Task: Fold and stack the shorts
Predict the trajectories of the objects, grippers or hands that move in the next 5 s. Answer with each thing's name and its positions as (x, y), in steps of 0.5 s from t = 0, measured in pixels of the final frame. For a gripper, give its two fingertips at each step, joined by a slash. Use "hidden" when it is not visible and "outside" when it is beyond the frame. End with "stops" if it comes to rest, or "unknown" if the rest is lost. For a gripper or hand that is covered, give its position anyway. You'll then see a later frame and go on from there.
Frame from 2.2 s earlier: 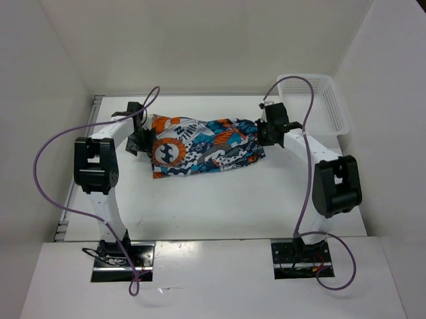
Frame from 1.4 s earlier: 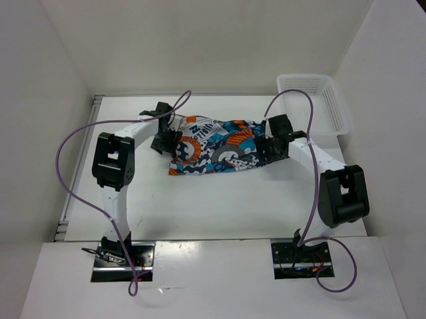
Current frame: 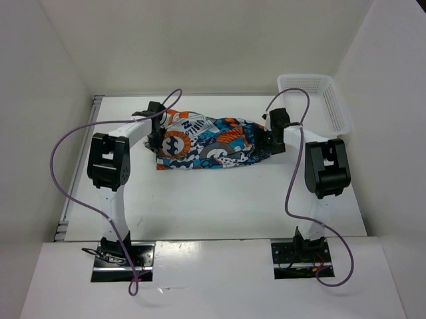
patterned blue and orange shorts: (209, 142) (207, 139) (202, 138) (195, 139) (189, 138) (185, 138) stops
robot's left gripper: (154, 152)/(156, 152) (154, 152)/(156, 152) (155, 152)/(157, 152) (166, 149)/(167, 150) (166, 149)/(167, 149) (156, 147)/(161, 148) (147, 148)/(155, 148) (146, 122)/(161, 124) (167, 133)/(178, 136) (169, 124)/(173, 125) (155, 126)/(161, 127)
robot's right gripper: (256, 154)/(271, 153) (261, 150)/(261, 150) (259, 137)/(259, 137) (226, 132)/(226, 132) (187, 133)/(187, 133) (179, 143)/(180, 141) (165, 138)/(173, 125) (190, 138)/(193, 135) (206, 147)/(216, 137) (206, 160)/(219, 148) (203, 155)/(215, 144)

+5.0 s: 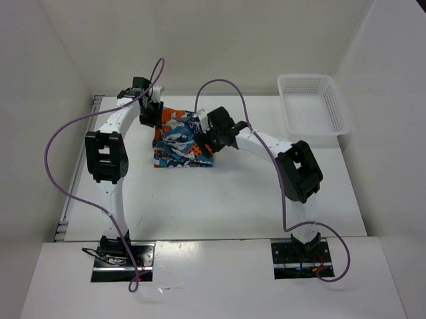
patterned blue and orange shorts: (183, 139) (183, 138) (181, 139) (176, 139) (174, 139) (174, 139) (173, 138) (173, 139) (190, 146) stops
robot's left gripper: (155, 126)/(161, 127) (159, 113)/(167, 114) (163, 152)/(169, 153) (153, 160)/(160, 161) (155, 137)/(164, 138) (154, 141)/(163, 142) (157, 150)/(158, 150) (158, 150)/(158, 150) (176, 158)/(176, 158) (166, 136)/(178, 138) (167, 139)/(179, 141)
robot's right gripper: (203, 155)/(215, 144) (205, 135)/(207, 134) (202, 121)/(202, 121) (206, 122)/(206, 122) (198, 105)/(206, 103) (201, 143)/(212, 138) (195, 159)/(208, 155) (196, 160)/(196, 160) (219, 163)/(219, 163) (221, 170)/(228, 165) (221, 170)/(227, 167)

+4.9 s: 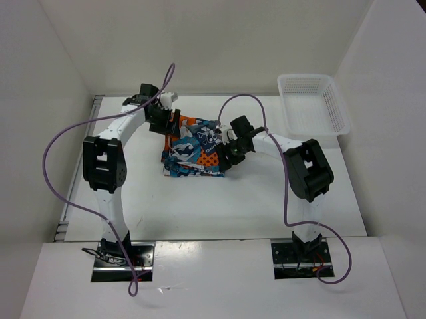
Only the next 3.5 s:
robot's left gripper: (167, 134)/(180, 136) (174, 128)/(174, 128) (165, 134)/(175, 136) (164, 141)/(173, 141) (172, 150)/(178, 151) (169, 148)/(182, 149) (131, 118)/(148, 118) (90, 116)/(114, 114)
robot's right gripper: (220, 171)/(228, 166) (226, 170)/(226, 170) (227, 168)/(227, 168) (222, 137)/(222, 137) (228, 123)/(228, 123) (231, 119)/(231, 119) (243, 111)/(243, 111) (285, 108)/(286, 108)

